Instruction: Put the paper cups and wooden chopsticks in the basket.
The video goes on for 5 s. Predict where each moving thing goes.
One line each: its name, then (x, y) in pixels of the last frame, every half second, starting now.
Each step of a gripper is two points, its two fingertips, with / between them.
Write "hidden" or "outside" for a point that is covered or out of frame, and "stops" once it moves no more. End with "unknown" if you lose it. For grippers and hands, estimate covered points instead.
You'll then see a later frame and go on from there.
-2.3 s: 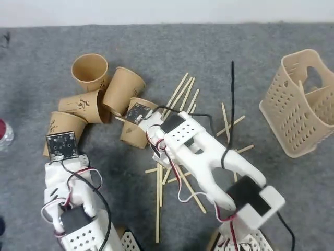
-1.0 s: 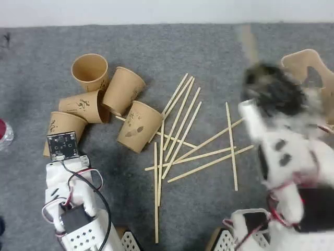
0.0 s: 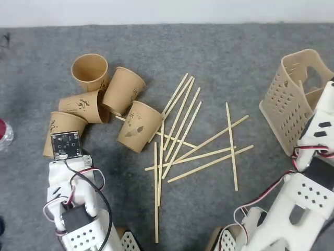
brown paper cup: (139, 126) (139, 126) (139, 126) (139, 126) (137, 127) (133, 132) (137, 126) (185, 88) (280, 36) (318, 56) (314, 76)
left gripper: (71, 149)/(78, 147) (71, 149)/(78, 147) (71, 149)/(78, 147) (70, 148)/(82, 143) (70, 148)/(83, 141) stops
right gripper: (333, 86)/(330, 85) (262, 90)/(255, 93) (191, 93)/(180, 100) (156, 116)/(144, 125) (149, 116)/(140, 124) (142, 118)/(137, 124) (147, 111)/(143, 115) (198, 82)/(193, 86) (296, 46)/(290, 48) (328, 61)/(323, 62) (325, 74)/(320, 76)

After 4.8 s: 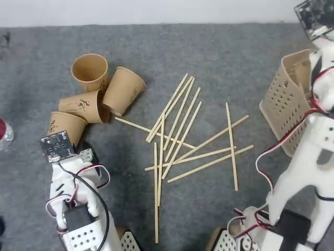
brown paper cup: (316, 73) (310, 79) (307, 62) (309, 66) (306, 76) stops
left gripper: (70, 148)/(83, 141) (70, 148)/(83, 141) (70, 148)/(83, 141) (70, 148)/(83, 141) (70, 148)/(83, 141) (70, 148)/(83, 141) (65, 149)/(78, 142) (45, 150)/(54, 143) (43, 149)/(51, 142) stops
right gripper: (328, 73)/(322, 75) (322, 76)/(316, 78) (322, 63)/(316, 65) (326, 60)/(320, 62) (303, 67)/(291, 73) (301, 63)/(286, 70) (253, 75)/(236, 82) (174, 86)/(160, 96) (150, 82)/(138, 90) (141, 74)/(132, 79) (143, 77)/(134, 83)

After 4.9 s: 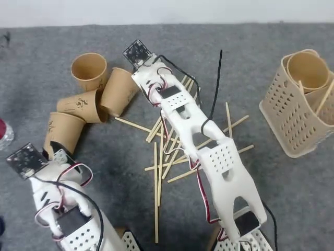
brown paper cup: (121, 92) (118, 93) (118, 93) (118, 93) (118, 93) (118, 93) (118, 93) (120, 93) (126, 94) (135, 96) (143, 97)
brown paper cup: (83, 107) (82, 107) (82, 107) (82, 107) (82, 107) (82, 107) (82, 107) (83, 106) (89, 106) (94, 106) (100, 107)
brown paper cup: (64, 136) (63, 136) (63, 136) (63, 136) (63, 136) (63, 136) (63, 136) (66, 137) (86, 137) (107, 137) (129, 136)
left gripper: (42, 149)/(51, 141) (46, 146)/(55, 139) (43, 139)/(61, 130) (40, 128)/(66, 117) (38, 106)/(66, 98) (40, 103)/(65, 102) (30, 108)/(46, 113) (27, 115)/(38, 124) (57, 117)/(67, 128) (79, 115)/(89, 125) (100, 113)/(111, 122)
right gripper: (142, 77)/(134, 84) (146, 73)/(135, 81) (172, 63)/(159, 70) (196, 60)/(182, 67) (215, 90)/(200, 98) (221, 129)/(209, 137) (219, 151)/(208, 159) (217, 154)/(207, 162) (218, 153)/(208, 161) (221, 152)/(211, 159) (224, 150)/(214, 157)

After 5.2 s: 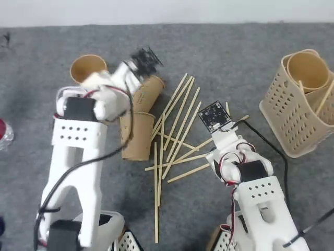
brown paper cup: (146, 97) (150, 98) (154, 99) (157, 98) stops
brown paper cup: (137, 135) (138, 143) (138, 151) (137, 158) (135, 159) (135, 150) (135, 146) (135, 146) (137, 154) (140, 167) (143, 179)
wooden chopstick: (156, 192) (156, 192) (156, 192) (156, 192) (156, 192) (156, 192) (156, 192) (156, 192) (157, 195) (159, 200) (160, 205)
wooden chopstick: (161, 159) (161, 159) (161, 159) (161, 159) (161, 159) (161, 159) (161, 159) (161, 159) (162, 162) (163, 166) (163, 169)
wooden chopstick: (190, 158) (190, 159) (190, 160) (190, 160) (190, 161) (190, 161) (190, 161) (190, 161) (191, 163) (192, 167) (194, 171)
left gripper: (109, 112)/(120, 121) (117, 120)/(127, 127) (126, 127)/(134, 133) (132, 136)/(139, 142) (130, 145)/(137, 153) (125, 153)/(132, 161) (113, 132)/(121, 140) (110, 119)/(119, 127) (108, 121)/(117, 130) (101, 123)/(109, 133) (94, 125)/(102, 136)
right gripper: (225, 149)/(215, 156) (225, 149)/(215, 156) (225, 150)/(215, 157) (225, 150)/(215, 157) (225, 150)/(215, 157) (225, 150)/(215, 157) (225, 151)/(215, 158) (225, 152)/(215, 158) (221, 154)/(210, 161) (213, 157)/(203, 166) (205, 161)/(195, 170)

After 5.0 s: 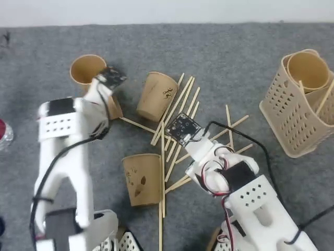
brown paper cup: (143, 179) (143, 179) (141, 180) (130, 182) (118, 183) (112, 185) stops
wooden chopstick: (160, 205) (160, 205) (160, 205) (160, 205) (160, 205) (161, 204) (173, 203) (181, 201) (178, 203) (182, 194) (191, 175)
wooden chopstick: (163, 169) (163, 169) (163, 169) (163, 169) (163, 169) (162, 169) (159, 169) (158, 169) (158, 170) (161, 160) (167, 142)
left gripper: (94, 125)/(102, 136) (77, 136)/(86, 142) (61, 146)/(71, 148) (48, 157)/(57, 157) (35, 168)/(42, 167) (27, 175)/(33, 172) stops
right gripper: (205, 161)/(195, 170) (184, 172)/(177, 181) (168, 179)/(162, 189) (169, 174)/(162, 184) (170, 168)/(161, 179) (168, 165)/(159, 175) (165, 167)/(157, 175) (163, 169)/(157, 176) (162, 170)/(158, 175) (165, 160)/(161, 164) (169, 142)/(166, 145)

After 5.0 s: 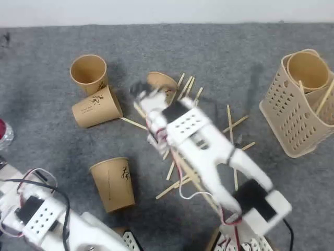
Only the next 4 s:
wooden chopstick: (191, 175) hidden hidden hidden hidden hidden hidden (327, 105) (327, 106)
wooden chopstick: (167, 142) hidden hidden hidden hidden hidden (324, 97) (322, 99) (322, 100)
right gripper: (169, 142)/(166, 145) outside outside outside outside (333, 94)/(329, 92) (316, 100)/(307, 95) (245, 110)/(229, 112) (236, 121)/(224, 131)

